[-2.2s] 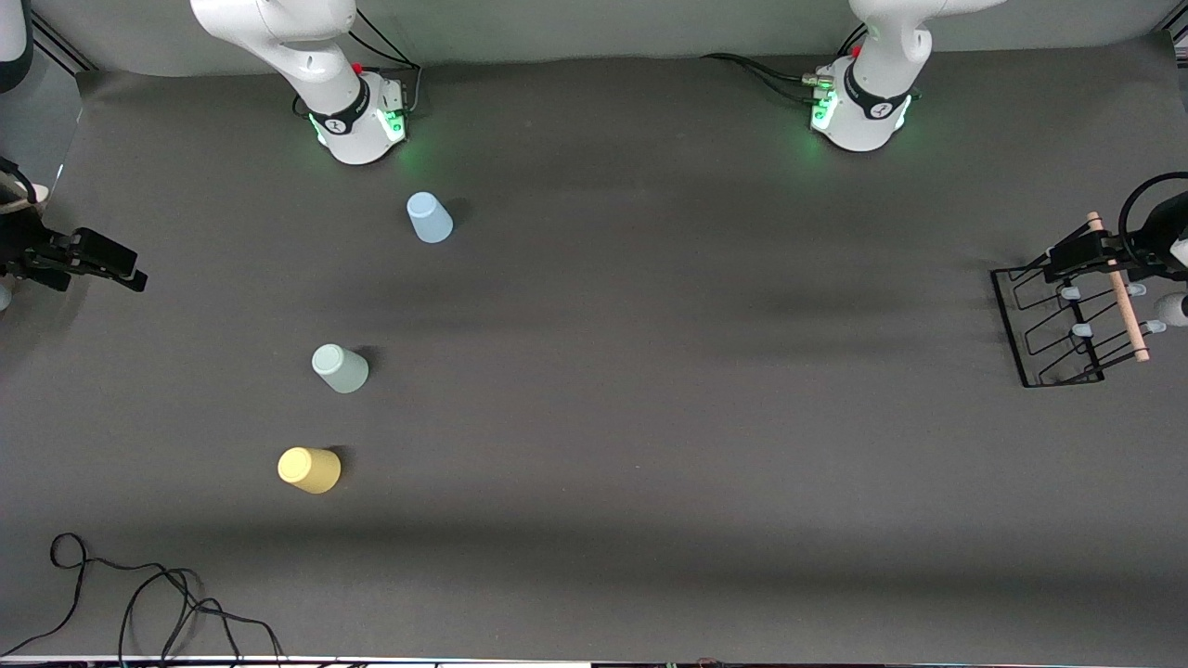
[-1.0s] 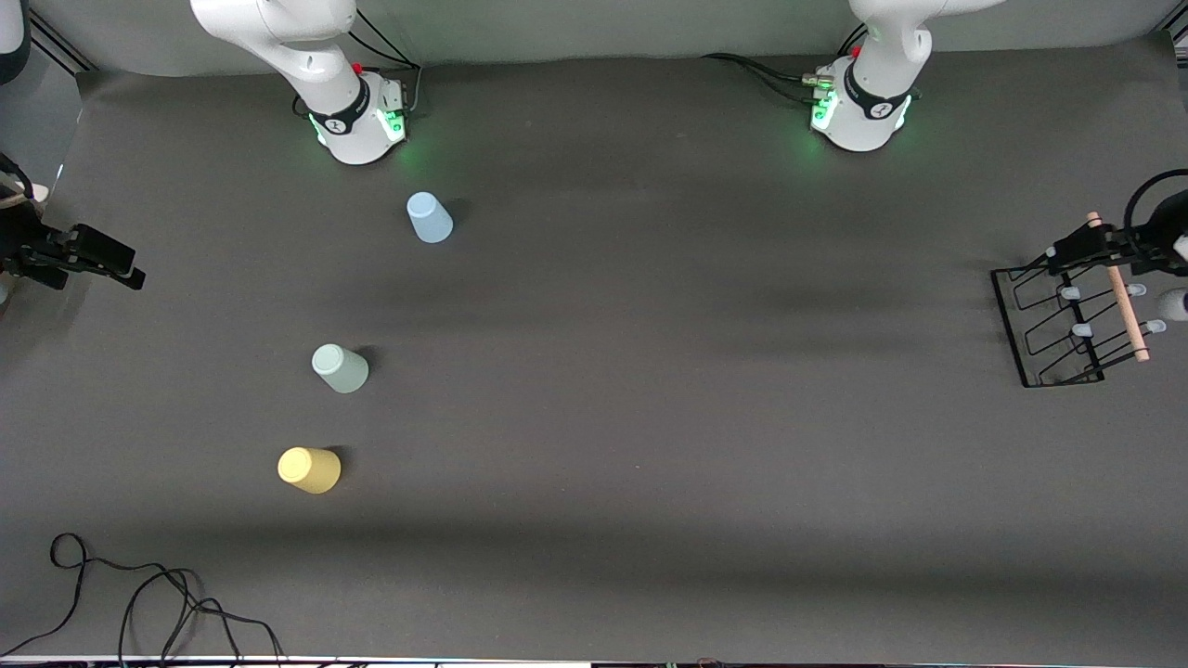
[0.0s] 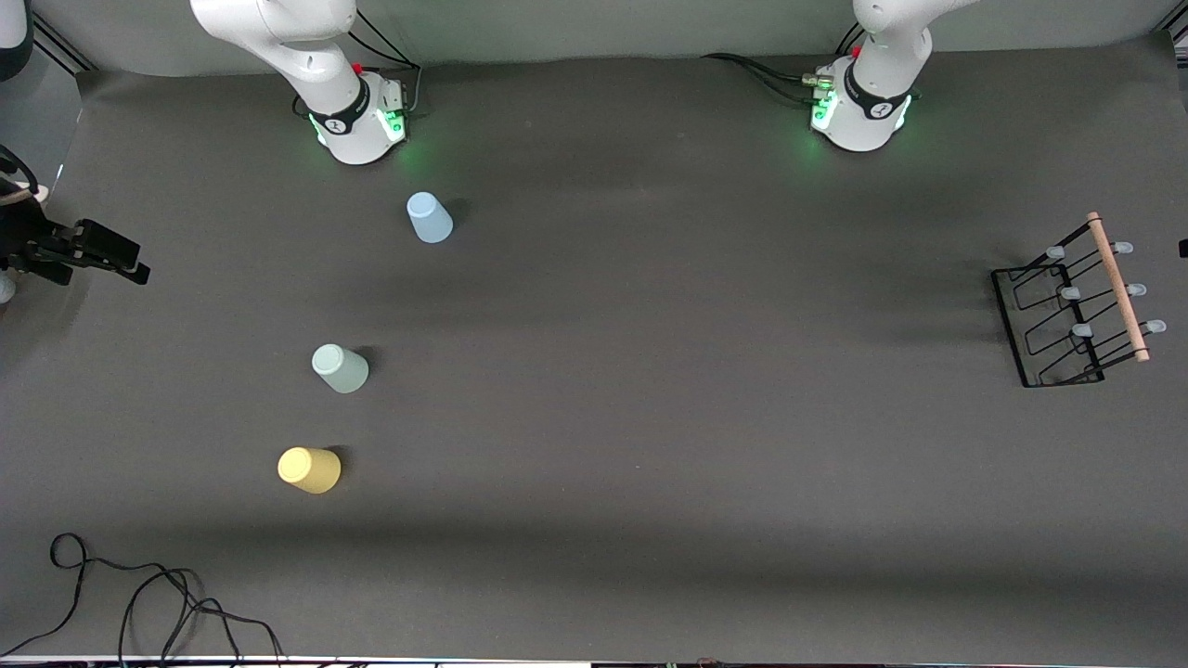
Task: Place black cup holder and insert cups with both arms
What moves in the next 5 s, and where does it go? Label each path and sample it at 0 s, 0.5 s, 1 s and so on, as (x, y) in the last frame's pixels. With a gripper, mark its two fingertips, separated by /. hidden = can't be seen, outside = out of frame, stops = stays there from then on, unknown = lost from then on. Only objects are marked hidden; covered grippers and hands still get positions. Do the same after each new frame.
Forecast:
black wire cup holder with wooden handle: (1075, 310) (1075, 310) (1075, 310) (1075, 310) (1067, 314) (1051, 321) (1036, 328) (943, 341) (833, 347) (742, 345) (673, 340)
robot's left gripper: (1184, 250)/outside (1164, 286)/outside (1139, 290)/outside (1102, 298)/(1154, 296) (1101, 297)/(1120, 297) (1111, 292)/(1121, 292) (1090, 306)/(1100, 307) (969, 330)/(980, 331) (845, 332)/(856, 333) (736, 333)/(747, 334) (648, 328)/(658, 328)

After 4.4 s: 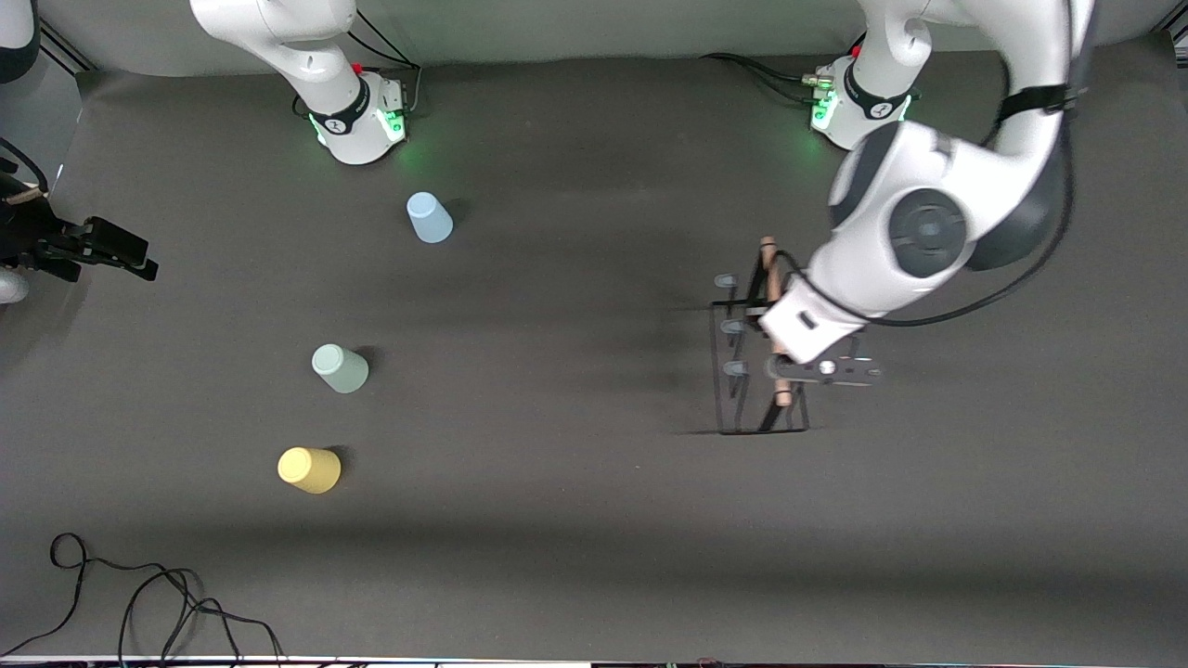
black wire cup holder with wooden handle: (761, 347) (692, 342) (623, 336) stops
pale green cup: (340, 367) (340, 367) (340, 367) (340, 367) (340, 367) (340, 367) (340, 367) (340, 367) (341, 367) (339, 365) (368, 339)
robot's left gripper: (766, 331)/(777, 332) (671, 333)/(681, 333) (611, 314)/(620, 314) (602, 315)/(616, 313) (588, 333)/(643, 326) (707, 327)/(773, 323) (939, 287)/(1017, 290) (961, 309)/(1033, 306) (966, 301)/(1038, 298) stops
robot's right gripper: (81, 275)/(152, 274) (82, 275)/(152, 274) (83, 275)/(154, 274) (87, 275)/(157, 274) (123, 281)/(191, 284) (198, 308)/(260, 311) (249, 334)/(303, 335) (289, 360)/(336, 362) (311, 363)/(357, 365) (322, 366)/(354, 367) (313, 336)/(351, 337)

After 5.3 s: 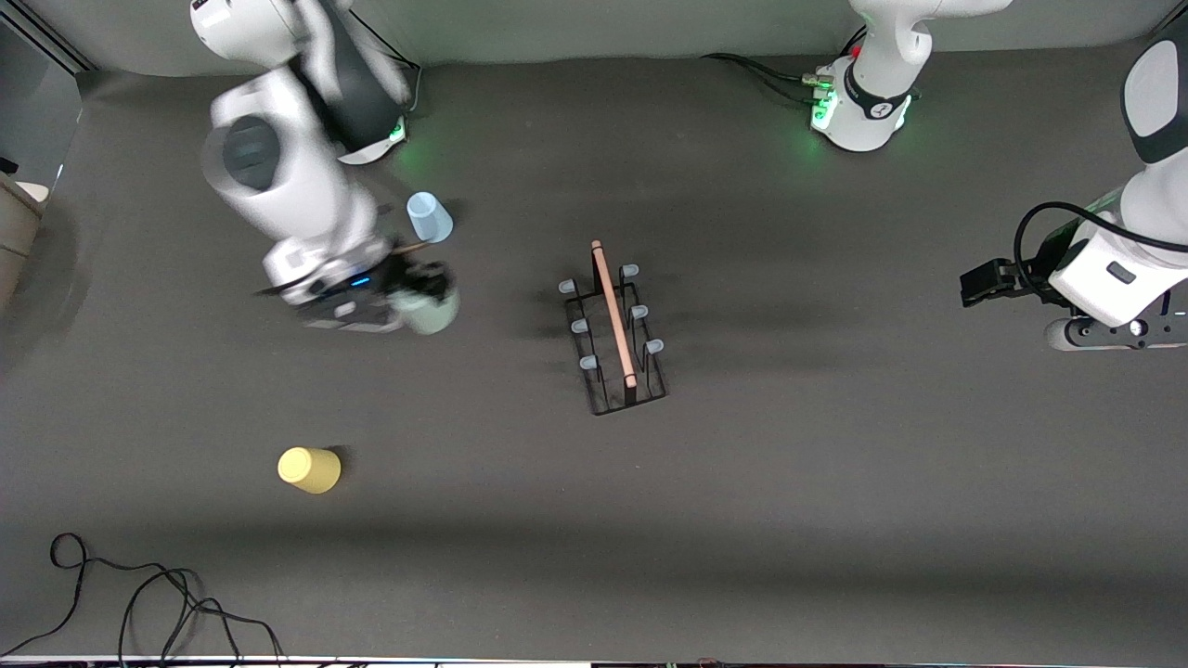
pale green cup: (423, 304) (556, 272) (573, 296) stops
yellow cup: (310, 469) (310, 469) (310, 469) (310, 469) (310, 469) (310, 469) (310, 469) (310, 469) (307, 473) (323, 456) (427, 381)
robot's right gripper: (402, 295)/(441, 299) (534, 259)/(573, 265) (551, 294)/(587, 301) (534, 288)/(588, 300) (409, 323)/(471, 329) (299, 414)/(356, 412) (224, 438)/(280, 432) (257, 465)/(308, 461) (279, 468)/(321, 465) (274, 466)/(312, 461) (412, 365)/(455, 365)

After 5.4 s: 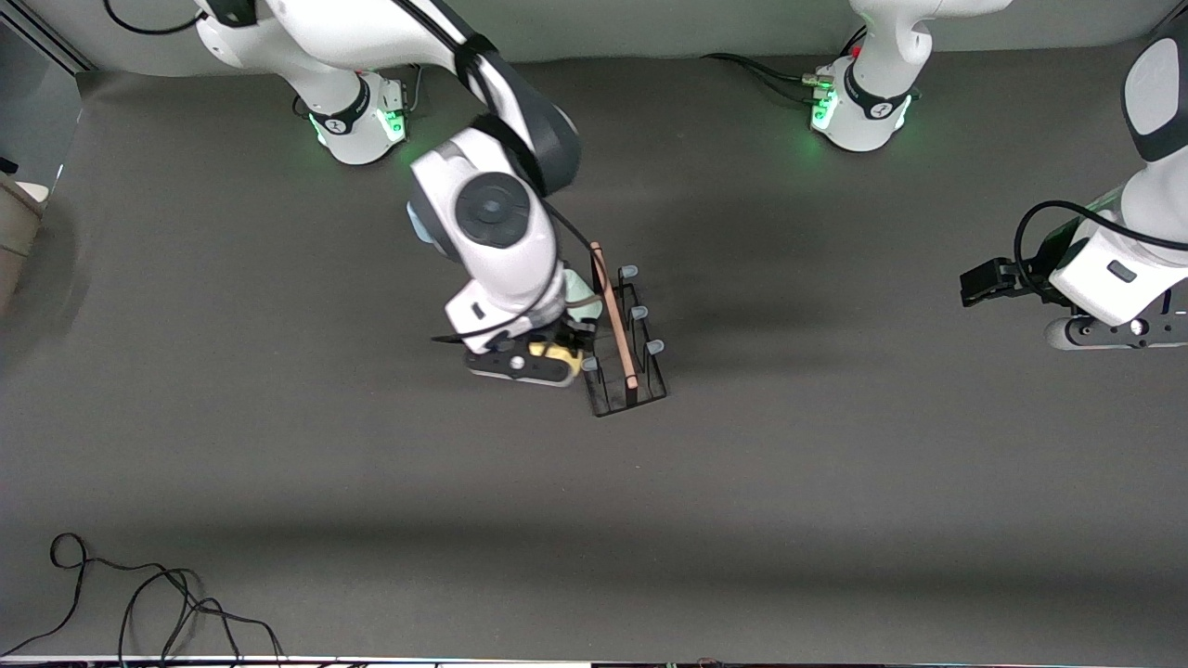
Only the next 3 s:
yellow cup: (555, 354) (586, 373) stops
robot's left gripper: (965, 300)/(1038, 297) (965, 300)/(1038, 297) (965, 300)/(1038, 297) (965, 300)/(1038, 297) (966, 300)/(1038, 297) (975, 301)/(1048, 296) (989, 275)/(1063, 269)
robot's right gripper: (529, 346)/(570, 352) (564, 369)/(604, 376) (571, 372)/(613, 379) (553, 363)/(611, 373) (446, 285)/(516, 294) (198, 278)/(270, 275) (83, 282)/(154, 279)

